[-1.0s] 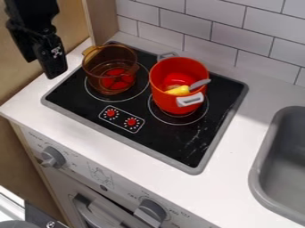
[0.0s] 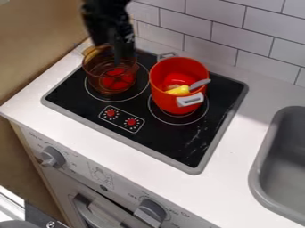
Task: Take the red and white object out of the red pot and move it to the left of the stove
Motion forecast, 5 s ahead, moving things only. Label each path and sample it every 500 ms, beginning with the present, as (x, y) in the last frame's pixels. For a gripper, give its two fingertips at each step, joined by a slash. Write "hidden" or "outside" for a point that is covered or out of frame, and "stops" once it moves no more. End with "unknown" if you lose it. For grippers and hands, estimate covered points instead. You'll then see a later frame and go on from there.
red and white toy sushi: (178, 84) (178, 84) (178, 84) (178, 84) (178, 84) (178, 84) (178, 84) (177, 83) (177, 80) (175, 79) (173, 82)
red pot with grey handles: (179, 85) (179, 85) (179, 85) (179, 85) (179, 85) (179, 85) (178, 84) (178, 84) (179, 79) (179, 76) (178, 78)
toy knife with yellow handle: (186, 89) (186, 89) (186, 89) (186, 89) (186, 89) (186, 88) (185, 87) (185, 86) (191, 79) (195, 75) (191, 78)
black robot gripper: (126, 61)/(100, 44) (143, 56)/(119, 40) (160, 52)/(139, 36) (178, 47)/(158, 32) (190, 61)/(174, 45) (198, 77)/(186, 60) (189, 81)/(180, 64) (180, 85)/(175, 69) (178, 87)/(175, 70) (176, 88)/(173, 71) (173, 92)/(170, 75)

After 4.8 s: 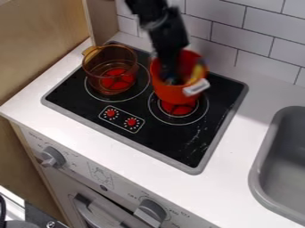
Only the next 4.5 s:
red and white toy sushi: (174, 79) (171, 83) (171, 76) (174, 63) (162, 43) (142, 28) (104, 22) (94, 33) (68, 46) (73, 65)
toy knife with yellow handle: (196, 74) (187, 81) (190, 81) (171, 84) (165, 83) stops
black robot gripper: (173, 88)/(172, 71) (173, 94)/(170, 78) (175, 88)/(172, 73) (176, 73)/(172, 59) (163, 52)/(160, 40) (140, 38)/(139, 26) (101, 32)/(103, 21) (89, 43)/(93, 31) (63, 56)/(68, 44) (66, 76)/(72, 64)

